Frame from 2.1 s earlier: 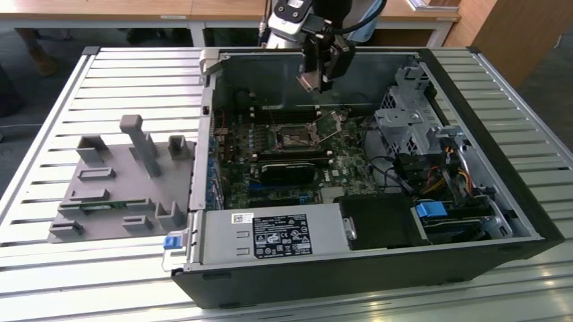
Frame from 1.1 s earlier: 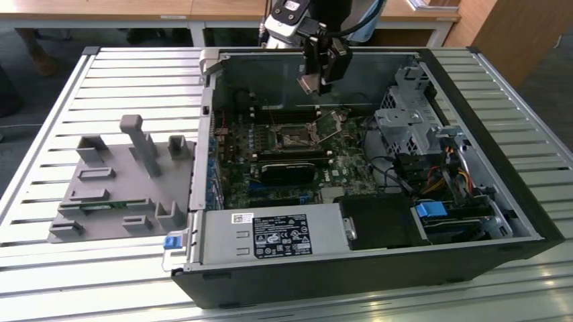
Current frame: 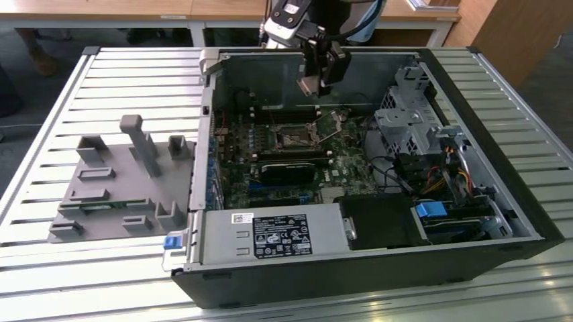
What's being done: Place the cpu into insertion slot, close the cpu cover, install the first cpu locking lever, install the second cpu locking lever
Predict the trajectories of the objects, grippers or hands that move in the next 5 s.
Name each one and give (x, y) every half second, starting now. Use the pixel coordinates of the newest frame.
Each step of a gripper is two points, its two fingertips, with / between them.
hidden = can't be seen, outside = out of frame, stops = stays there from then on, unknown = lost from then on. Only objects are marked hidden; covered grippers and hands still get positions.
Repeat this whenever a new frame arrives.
silver square CPU chip: (310, 85) (310, 85) (310, 86) (310, 87) (310, 89) (309, 92) (307, 95) (306, 99) (304, 103) (302, 105) (300, 107)
gripper: (326, 109)/(314, 93) (326, 110)/(314, 93) (325, 111)/(315, 94) (325, 112)/(316, 95) (324, 114)/(317, 96) (323, 117)/(317, 99) (321, 121)/(315, 104) (319, 125)/(313, 107) (319, 127)/(312, 109) (316, 130)/(310, 112) (314, 132)/(308, 115)

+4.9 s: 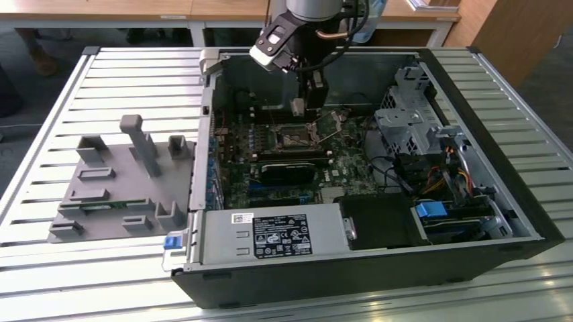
silver square CPU chip: (301, 106) (299, 108) (297, 110) (296, 112) (296, 113) (295, 116) (295, 118) (294, 121) (294, 123) stops
gripper: (314, 132)/(308, 114) (313, 133)/(307, 116) (311, 135)/(305, 118) (310, 137)/(304, 120) (309, 137)/(304, 121) (308, 140)/(303, 123) (307, 142)/(302, 126) (307, 145)/(302, 128) (306, 147)/(302, 130) stops

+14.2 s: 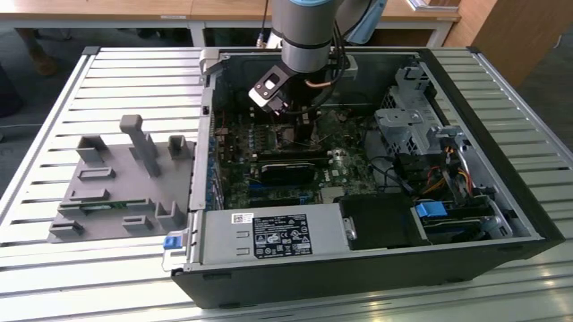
gripper: (305, 158)/(301, 139) (305, 156)/(301, 138) (304, 152)/(302, 142) (303, 148)/(303, 145) (303, 146)/(303, 145) (303, 145)/(303, 144) (303, 145)/(303, 144) (303, 145)/(303, 144) (303, 143)/(303, 142) (304, 140)/(303, 140) (304, 137)/(303, 137)

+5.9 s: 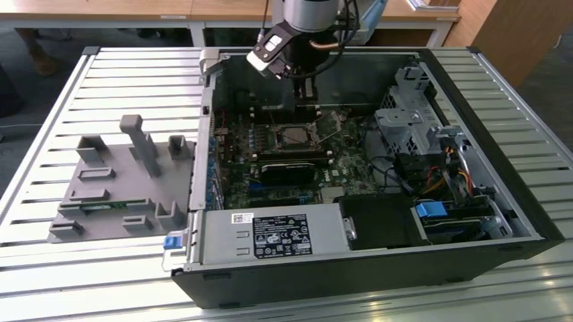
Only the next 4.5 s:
gripper: (304, 127)/(304, 126) (305, 129)/(305, 129) (306, 132)/(306, 131) (308, 132)/(308, 131) (315, 131)/(314, 131) (320, 130)/(320, 129) (322, 131)/(322, 130) (325, 130)/(325, 130) (330, 129)/(330, 128) (335, 128)/(335, 128)

